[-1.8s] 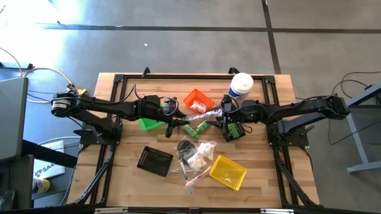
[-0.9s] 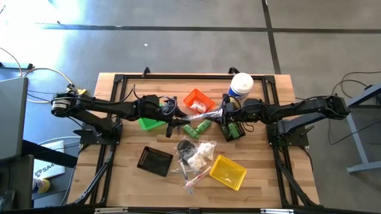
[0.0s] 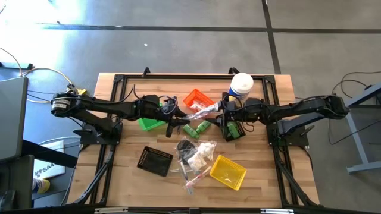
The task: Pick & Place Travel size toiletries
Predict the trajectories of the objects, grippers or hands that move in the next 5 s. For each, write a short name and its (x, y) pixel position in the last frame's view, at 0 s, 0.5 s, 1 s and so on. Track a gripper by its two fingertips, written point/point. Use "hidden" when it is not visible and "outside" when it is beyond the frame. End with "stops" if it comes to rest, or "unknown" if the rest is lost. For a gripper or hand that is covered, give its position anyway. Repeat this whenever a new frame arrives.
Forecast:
plastic-wrapped toothbrush: (201, 113) (202, 114) (202, 114) (201, 115) (201, 114) (203, 113) (205, 112) (209, 113) (213, 115) (223, 137) (234, 153)
robot's left gripper: (191, 118)/(191, 121) (191, 118)/(191, 121) (191, 118)/(191, 121) (191, 118)/(191, 121) (191, 117)/(191, 121) (190, 112)/(190, 120) (179, 107)/(179, 115) (179, 108)/(179, 116) (181, 110)/(182, 119) (184, 113)/(184, 122) (184, 113)/(184, 122)
robot's right gripper: (205, 118)/(205, 110) (202, 120)/(203, 109) (202, 116)/(203, 110) (203, 114)/(203, 113) (203, 113)/(203, 112) (203, 112)/(203, 112) (206, 111)/(206, 111) (210, 112)/(210, 112) (213, 115)/(213, 115) (222, 136)/(222, 135) (235, 152)/(235, 152)

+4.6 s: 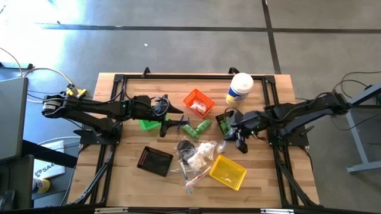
plastic-wrapped toothbrush: (226, 141) (236, 156) (232, 162) (229, 167) (226, 170) stops
robot's left gripper: (184, 113)/(184, 122) (184, 113)/(184, 122) (184, 113)/(184, 122) (184, 113)/(184, 122) (184, 113)/(184, 122) (184, 113)/(184, 122) (185, 111)/(186, 118) (185, 108)/(185, 108) (178, 106)/(178, 106) (172, 109)/(172, 109) (174, 112)/(174, 112)
robot's right gripper: (225, 140)/(225, 139) (235, 155)/(235, 155) (230, 169)/(230, 169) (229, 169)/(228, 164) (225, 157)/(224, 151) (220, 134)/(220, 131) (218, 118)/(218, 118) (213, 108)/(213, 108) (219, 98)/(219, 98) (224, 98)/(224, 98) (233, 92)/(233, 92)

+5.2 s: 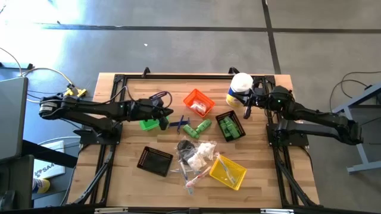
robot's left gripper: (174, 111)/(174, 111) (171, 117)/(171, 117) (174, 122)/(174, 122) (172, 122)/(176, 126) (173, 120)/(180, 126) (176, 129)/(182, 135) (176, 130)/(182, 135) (176, 130)/(181, 135) (177, 131)/(180, 134) (179, 132)/(179, 133) (181, 131)/(181, 131)

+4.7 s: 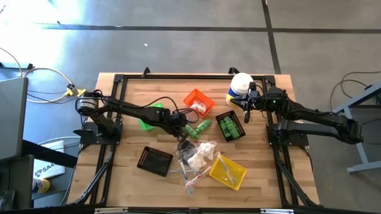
robot's left gripper: (180, 132)/(181, 133) (175, 129)/(176, 129) (161, 124)/(161, 124) (147, 127)/(147, 127) (145, 128)/(145, 128) (145, 123)/(145, 123) (145, 120)/(145, 122) (150, 123)/(151, 124) (179, 123)/(179, 123) (190, 122)/(190, 122) (186, 129)/(186, 129)

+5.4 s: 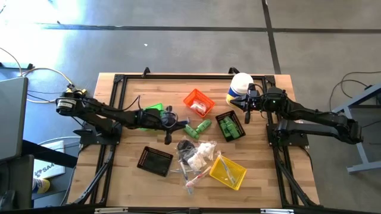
robot's left gripper: (186, 127)/(186, 127) (189, 129)/(189, 129) (195, 123)/(194, 125) (195, 117)/(195, 127) (195, 120)/(194, 131) (195, 122)/(193, 133) (192, 128)/(190, 137) (191, 130)/(189, 139) stops

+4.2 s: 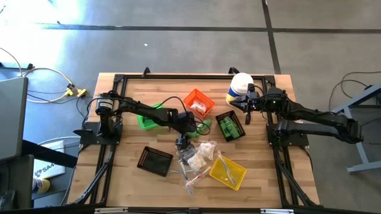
small green bottle: (191, 131) (191, 132) (192, 132) (192, 133) (192, 133) (192, 133) (193, 128) (192, 123) (190, 121) stops
robot's left gripper: (191, 130)/(189, 140) (191, 132)/(190, 139) (191, 132)/(190, 138) (191, 133)/(190, 139) (192, 133)/(191, 139) (192, 133)/(191, 139) (192, 127)/(191, 134) (193, 115)/(193, 122) (193, 120)/(192, 126) (192, 119)/(192, 125) (192, 116)/(192, 123)
robot's right gripper: (230, 103)/(230, 103) (230, 103)/(230, 103) (230, 103)/(230, 103) (230, 103)/(230, 103) (230, 103)/(230, 103) (230, 103)/(230, 103) (230, 103)/(230, 103) (230, 104)/(230, 104) (222, 113)/(222, 113) (211, 120)/(211, 120) (210, 113)/(210, 113)

